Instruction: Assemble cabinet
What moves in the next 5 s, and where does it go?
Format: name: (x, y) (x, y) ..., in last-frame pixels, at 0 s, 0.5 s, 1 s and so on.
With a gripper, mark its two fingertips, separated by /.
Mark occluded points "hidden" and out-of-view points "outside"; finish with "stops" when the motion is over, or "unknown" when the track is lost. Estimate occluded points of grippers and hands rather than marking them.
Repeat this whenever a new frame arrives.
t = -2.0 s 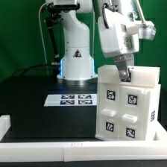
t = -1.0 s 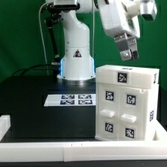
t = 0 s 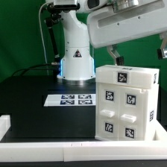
white cabinet top: (127, 76) (127, 76) (127, 76) (127, 76) (127, 77) (127, 77) (126, 77) (126, 76) (130, 75) (137, 74) (137, 74)
white cabinet body: (127, 112) (127, 112) (127, 112) (127, 112) (126, 112) (127, 112) (129, 111) (128, 111) (129, 111) (131, 111) (132, 111)
white cabinet door with handle: (131, 116) (131, 116) (131, 116) (131, 116) (129, 116) (128, 116) (126, 117) (122, 120) (118, 121) (120, 120) (118, 120)
gripper: (123, 65)/(159, 59) (119, 65)/(159, 59) (121, 68)/(151, 62) (117, 77)/(140, 70) (119, 79)/(137, 74) (115, 79)/(138, 74) (114, 78)/(140, 75) (114, 78)/(140, 75) (120, 77)/(138, 75) (129, 74)/(137, 74) (134, 74)/(134, 77)

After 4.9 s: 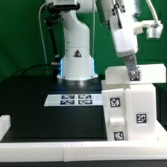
white cabinet top: (136, 74) (144, 75) (144, 75) (143, 76) stops
white cabinet body: (130, 111) (136, 112) stops
white cabinet door with handle: (117, 120) (123, 119) (123, 119) (123, 120) (124, 121) stops
gripper: (134, 74)/(135, 76) (135, 74)/(134, 77) (139, 61)/(139, 60) (131, 66)/(150, 61) (125, 68)/(161, 60) (119, 66)/(159, 56) (123, 66)/(157, 57) (125, 65)/(146, 58) (139, 67)/(140, 64) (148, 67)/(131, 64) (153, 69)/(127, 65)

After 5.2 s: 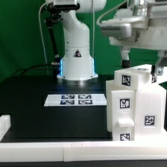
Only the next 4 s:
white cabinet top: (142, 77) (141, 77) (139, 77) (138, 77) (138, 76) (138, 76) (138, 76) (137, 77) (134, 77)
white cabinet body: (136, 113) (136, 113) (133, 112) (129, 112) (129, 111) (129, 111) (128, 111) stops
white cabinet door with handle: (125, 121) (124, 121) (119, 120) (113, 119) (112, 119) (111, 118) (110, 117) (108, 116) (105, 115)
gripper: (154, 75)/(127, 69) (149, 81)/(131, 75) (147, 81)/(131, 76) (134, 80)/(132, 75) (128, 79)/(136, 75) (124, 78)/(142, 76) (122, 76)/(147, 77) (125, 75)/(151, 78) (123, 75)/(152, 79)

